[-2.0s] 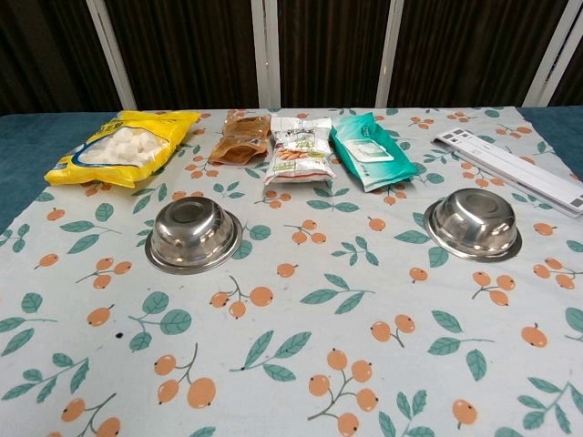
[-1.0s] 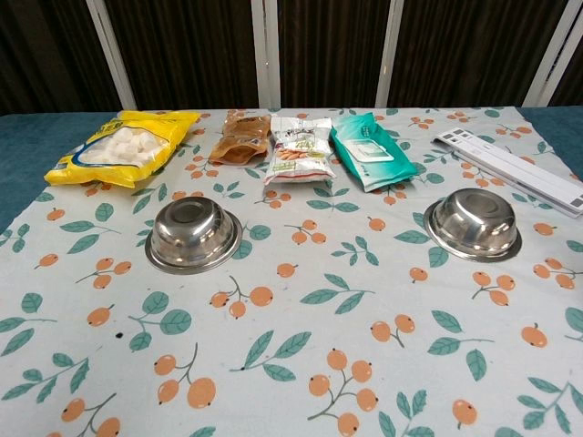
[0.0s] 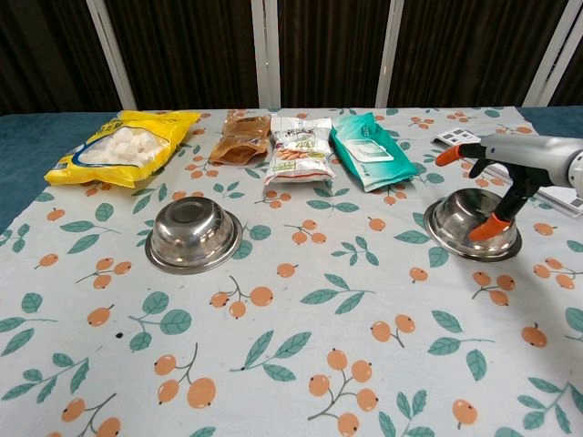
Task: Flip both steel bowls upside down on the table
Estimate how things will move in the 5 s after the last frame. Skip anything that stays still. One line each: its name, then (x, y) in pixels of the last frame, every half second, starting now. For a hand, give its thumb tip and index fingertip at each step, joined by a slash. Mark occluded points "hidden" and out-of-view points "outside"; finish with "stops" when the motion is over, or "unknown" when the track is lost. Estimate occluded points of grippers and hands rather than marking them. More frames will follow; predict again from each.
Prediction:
steel bowl: (193, 235) (193, 235) (193, 235) (193, 235) (193, 235) (193, 235) (196, 235) (203, 218) (209, 132) (190, 47) (225, 53)
steel bowl: (473, 225) (474, 227) (471, 226) (470, 217) (507, 167) (538, 135) (560, 128) (568, 114) (540, 74) (476, 43) (421, 49)
left robot hand: outside outside outside outside (42, 212)/(97, 120) (158, 256)/(203, 176) (196, 272)/(238, 200) (210, 249)/(239, 191) (223, 147)/(232, 90) (209, 49)/(194, 0) (244, 60)/(228, 0)
right robot hand: (471, 238)/(437, 162) (479, 251)/(447, 189) (475, 254)/(444, 194) (475, 244)/(442, 183) (511, 196)/(476, 129) (549, 165)/(514, 98) (571, 161)/(538, 94) (577, 142)/(549, 77) (539, 88)/(528, 32) (479, 32)/(489, 0) (430, 31)/(437, 0)

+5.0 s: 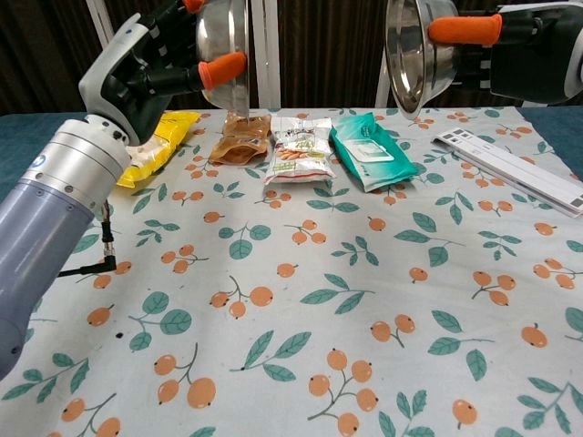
steel bowl: (225, 53) (274, 64) (300, 70) (273, 65) (305, 70) (279, 64) (233, 108) (168, 187) (188, 216) (202, 233) (202, 233)
steel bowl: (421, 49) (388, 58) (341, 65) (372, 52) (353, 78) (400, 57) (461, 91) (473, 172) (448, 219) (442, 229) (442, 229)
left robot hand: (244, 60)/(228, 0) (294, 80)/(281, 0) (321, 90)/(307, 3) (293, 88)/(281, 0) (327, 95)/(313, 0) (297, 96)/(288, 0) (244, 142)/(257, 56) (176, 215)/(201, 153) (199, 234)/(222, 172) (198, 220)/(228, 137) (90, 174)/(118, 84)
right robot hand: (430, 31)/(437, 0) (391, 43)/(401, 3) (342, 50)/(355, 20) (376, 34)/(387, 5) (358, 64)/(370, 35) (410, 42)/(415, 14) (471, 92)/(453, 48) (487, 191)/(448, 134) (458, 236)/(419, 176) (462, 218)/(422, 138) (534, 143)/(507, 59)

